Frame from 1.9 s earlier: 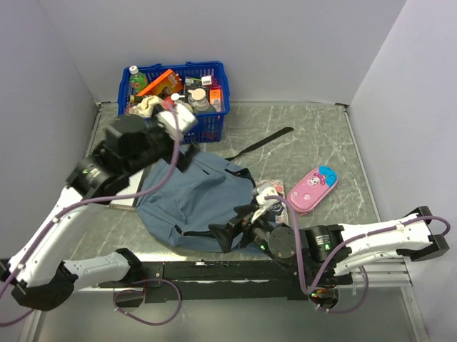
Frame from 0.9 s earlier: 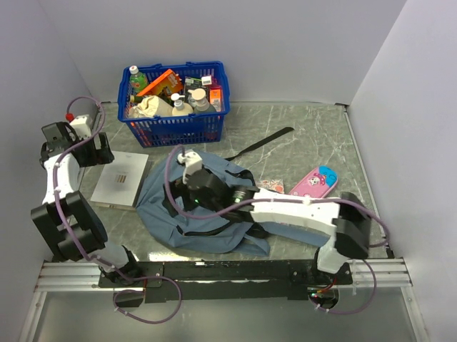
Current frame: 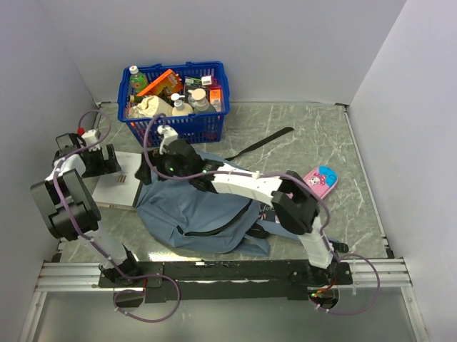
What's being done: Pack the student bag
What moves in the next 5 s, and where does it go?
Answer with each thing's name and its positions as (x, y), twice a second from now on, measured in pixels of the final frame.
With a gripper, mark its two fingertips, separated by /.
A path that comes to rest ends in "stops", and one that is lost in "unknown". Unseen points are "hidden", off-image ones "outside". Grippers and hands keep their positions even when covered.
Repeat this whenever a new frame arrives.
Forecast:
blue backpack: (199, 202) (204, 203) (207, 204) (210, 204) stops
large white book: (121, 180) (125, 186) (128, 190) (127, 191) (127, 191) (127, 191) (128, 192) (134, 182) (141, 170) (218, 160) (282, 175)
robot's left gripper: (99, 173)/(120, 169) (114, 177)/(130, 180) (109, 185)/(124, 186) (105, 186)/(120, 188) (104, 187)/(120, 189) (104, 187)/(120, 189) (105, 187)/(120, 190) (104, 187)/(120, 190) (96, 168)/(113, 173) (160, 167)/(172, 183) (218, 201)/(222, 225)
robot's right gripper: (136, 175)/(156, 168) (131, 184)/(150, 180) (143, 194)/(163, 194) (152, 184)/(174, 181) (132, 197)/(154, 192) (133, 204)/(150, 203) (140, 205)/(146, 206) (140, 204)/(140, 204) (154, 187)/(154, 187) (231, 187)/(231, 187) (288, 203)/(288, 203)

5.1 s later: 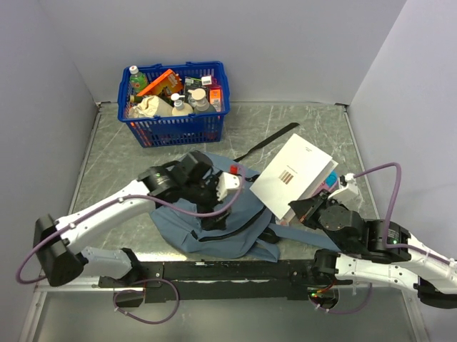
large white book: (293, 178) (304, 181) (305, 190) (307, 192) (314, 196) (315, 195) (315, 195) (311, 190) (308, 187) (309, 188) (305, 189)
robot's left gripper: (222, 203)/(225, 227) (230, 199)/(237, 222) (230, 206)/(239, 227) (236, 208)/(236, 208) (244, 203)/(250, 223) (237, 217)/(240, 236) (235, 209)/(237, 217) (224, 190)/(224, 191) (235, 219)/(237, 236) (234, 213)/(236, 224) (233, 216)/(233, 216)
robot's right gripper: (291, 202)/(291, 202) (302, 207)/(302, 207) (304, 214)/(304, 214) (307, 216)/(307, 216) (311, 217)/(311, 217) (312, 216)/(312, 216) (313, 216)/(313, 216) (310, 211)/(310, 211) stops

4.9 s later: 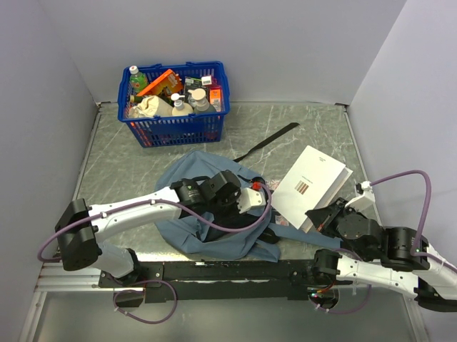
blue backpack: (213, 205) (210, 201) (207, 198) (205, 200) (204, 204) (202, 206) (201, 207) (199, 207) (195, 208) (189, 211) (182, 216)
large white book: (309, 189) (280, 191) (251, 194) (236, 201) (230, 207) (232, 207) (232, 207) (228, 206) (222, 204) hidden hidden
robot's left gripper: (234, 217)/(234, 217) (215, 173)/(215, 173) (206, 171)/(206, 171) (210, 185)/(210, 185) (210, 198)/(210, 198) (210, 198)/(210, 198) (210, 196)/(210, 196) (210, 196)/(210, 196) (214, 190)/(214, 190) (210, 195)/(210, 195) (203, 207)/(203, 207)
robot's right gripper: (307, 211)/(307, 211) (298, 204)/(298, 204) (255, 211)/(255, 211) (236, 233)/(236, 233) (215, 221)/(221, 223) (237, 215)/(255, 222) (249, 205)/(267, 212) (241, 199)/(256, 205) (239, 202)/(247, 208) (232, 193)/(237, 200) (192, 201)/(198, 207)

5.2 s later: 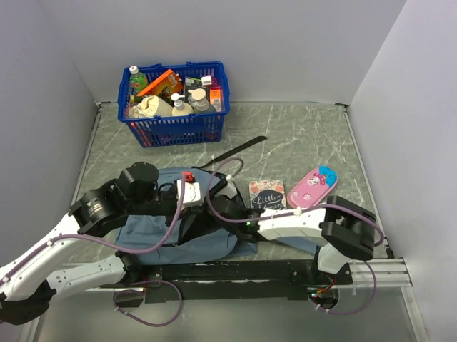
blue backpack: (180, 217) (181, 219) (181, 220) (178, 216) (174, 211) (171, 209) (169, 207) (168, 207) (166, 207) (163, 208) (162, 208)
large white book: hidden hidden hidden hidden (177, 210) (174, 206) (170, 204) (167, 204) (163, 204) (160, 205) (160, 205)
robot's left gripper: (202, 211)/(202, 211) (198, 220)/(198, 220) (198, 223)/(198, 223) (191, 209)/(191, 209) (160, 187)/(160, 187) (156, 184)/(156, 184) (155, 196)/(155, 196) (148, 195)/(148, 195) (139, 197)/(139, 197) (135, 199)/(135, 199) (134, 199)/(134, 199)
robot's right gripper: (181, 206)/(189, 211) (191, 198)/(202, 202) (222, 197)/(237, 196) (231, 198)/(246, 193) (218, 217)/(218, 217) (209, 211)/(230, 205) (224, 198)/(240, 197) (221, 197)/(239, 197) (223, 194)/(240, 195) (224, 186)/(241, 187) (228, 192)/(245, 194)

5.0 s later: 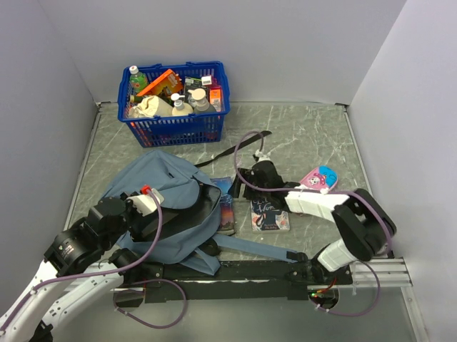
blue backpack: (162, 208) (154, 208) (151, 207) (153, 203) (157, 200) (159, 199) (159, 199) (157, 199) (152, 199) stops
large white book: (160, 205) (151, 206) (148, 205) hidden hidden hidden hidden hidden hidden hidden hidden
Jane Eyre paperback: (214, 205) (209, 206) (217, 203) (235, 203) (241, 204) (241, 204) (240, 204) (237, 205) (228, 208) (221, 212) (218, 213)
Little Women book: (269, 205) (269, 205) (269, 205) (274, 205) (278, 205) stops
robot's left gripper: (134, 199)/(134, 199) (133, 198)/(133, 198) (133, 198)/(133, 198) (148, 194)/(148, 194) (160, 185)/(160, 185) (160, 186)/(160, 186) (159, 186)/(159, 186) (161, 185)/(161, 185) (179, 196)/(179, 196) (185, 205)/(185, 205) (189, 206)/(189, 206)
robot's right gripper: (228, 192)/(245, 194) (213, 198)/(219, 198) (220, 197)/(221, 197) (246, 177)/(246, 177) (245, 189)/(260, 190) (242, 199)/(260, 199) (242, 197)/(262, 198) (237, 199)/(253, 199) (230, 205)/(245, 206) (226, 213)/(240, 214) (221, 210)/(233, 213)

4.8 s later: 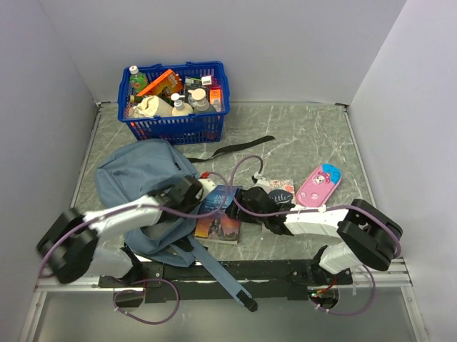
blue backpack: (149, 199) (151, 199) (153, 200) (156, 201) (171, 199) (174, 197) (172, 197) (167, 202) (162, 208) (161, 213) (166, 216)
Jane Eyre paperback: (219, 214) (217, 212) (224, 212) (233, 214) (235, 186) (227, 220) (216, 217) hidden hidden hidden hidden
robot's left gripper: (186, 206)/(186, 206) (189, 206)/(189, 206) (189, 198)/(189, 198) (185, 193)/(185, 193) (172, 174)/(172, 174) (172, 174)/(172, 174) (180, 183)/(180, 183) (185, 200)/(185, 200) (185, 202)/(185, 202) stops
robot's right gripper: (224, 211)/(238, 214) (208, 209)/(217, 211) (214, 215)/(222, 215) (225, 215)/(232, 215) (235, 187)/(241, 188) (228, 221)/(232, 222) (218, 219)/(222, 221) (200, 193)/(203, 195) (174, 195)/(177, 197) (171, 207)/(187, 211) (198, 203)/(200, 203)

